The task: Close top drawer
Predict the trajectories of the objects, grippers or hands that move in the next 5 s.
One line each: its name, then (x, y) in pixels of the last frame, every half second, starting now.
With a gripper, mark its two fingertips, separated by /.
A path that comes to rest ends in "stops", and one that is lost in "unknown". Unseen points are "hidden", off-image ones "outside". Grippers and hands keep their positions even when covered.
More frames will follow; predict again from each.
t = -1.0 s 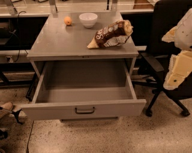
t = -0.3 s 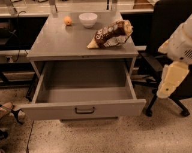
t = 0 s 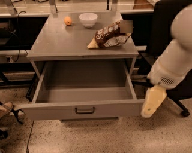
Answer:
gray drawer with black handle: (84, 89) (84, 89) (84, 89) (84, 85) (84, 84) (84, 84) (85, 79) (85, 75) (85, 71) stops
robot gripper with yellow fingers: (145, 116)/(149, 77) (134, 122)/(137, 102) (128, 121)/(128, 115) (122, 117)/(121, 113) (119, 113)/(117, 109) (117, 109)/(114, 106) (116, 103)/(113, 101) (112, 93)/(108, 91) (109, 85)/(105, 82) (106, 80)/(103, 77) (105, 79)/(102, 76)

